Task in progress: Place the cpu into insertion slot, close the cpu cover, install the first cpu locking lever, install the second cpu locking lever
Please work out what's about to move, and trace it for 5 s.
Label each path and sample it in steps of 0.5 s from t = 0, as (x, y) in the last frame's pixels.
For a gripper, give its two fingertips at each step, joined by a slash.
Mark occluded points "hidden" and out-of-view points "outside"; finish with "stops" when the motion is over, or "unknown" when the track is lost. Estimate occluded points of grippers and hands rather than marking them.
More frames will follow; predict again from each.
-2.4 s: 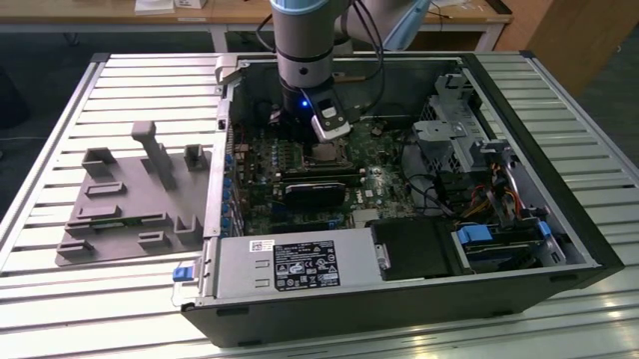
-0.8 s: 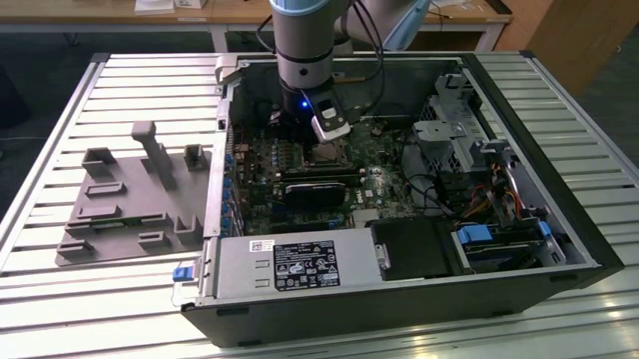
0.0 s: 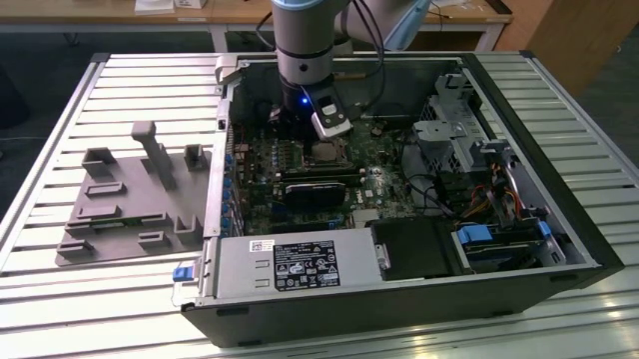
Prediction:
gripper: (309, 156)/(309, 156) (309, 153)/(309, 153) (309, 150)/(309, 150) (309, 148)/(309, 148) (310, 147)/(310, 147) (316, 147)/(316, 147) (322, 147)/(322, 147) (326, 147)/(326, 147) stops

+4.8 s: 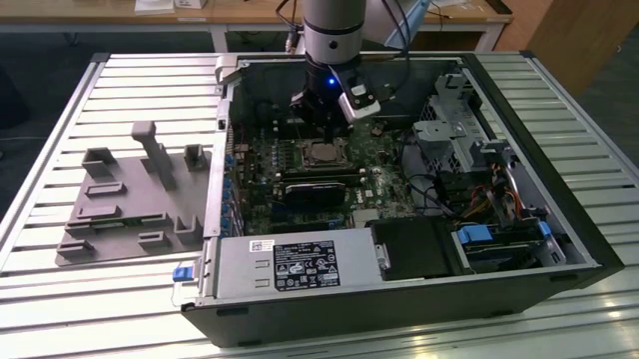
gripper: (329, 144)/(328, 144) (329, 140)/(329, 140) (329, 136)/(329, 136) (330, 132)/(330, 132) (330, 131)/(330, 131) (330, 131)/(330, 131) (330, 131)/(330, 131) (325, 131)/(325, 131) (318, 131)/(318, 131) (311, 132)/(311, 132) (304, 132)/(304, 132)

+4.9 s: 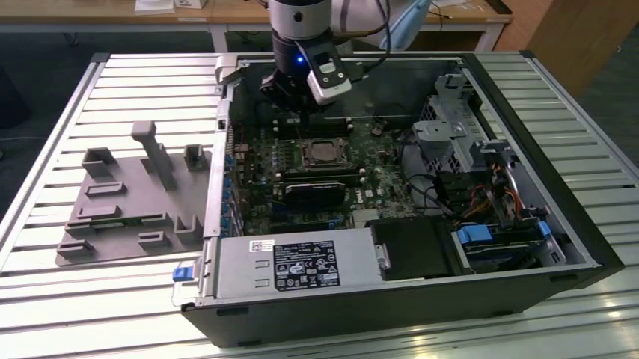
gripper: (305, 132)/(305, 132) (297, 132)/(297, 132) (292, 130)/(292, 130) (289, 125)/(289, 125) stops

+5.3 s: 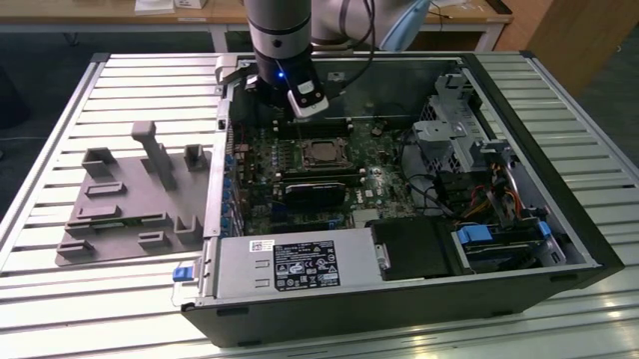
metal cpu locking lever: (299, 131) (301, 129) (304, 129) (308, 130) (312, 131) (316, 132) stops
gripper: (292, 122)/(292, 122) (297, 122)/(297, 122) (302, 122)/(302, 122) (305, 122)/(305, 122) (305, 124)/(305, 124) (306, 125)/(306, 125) (308, 126)/(308, 126) (309, 128)/(309, 128) (310, 129)/(310, 129) (315, 129)/(315, 129) (320, 129)/(320, 129)

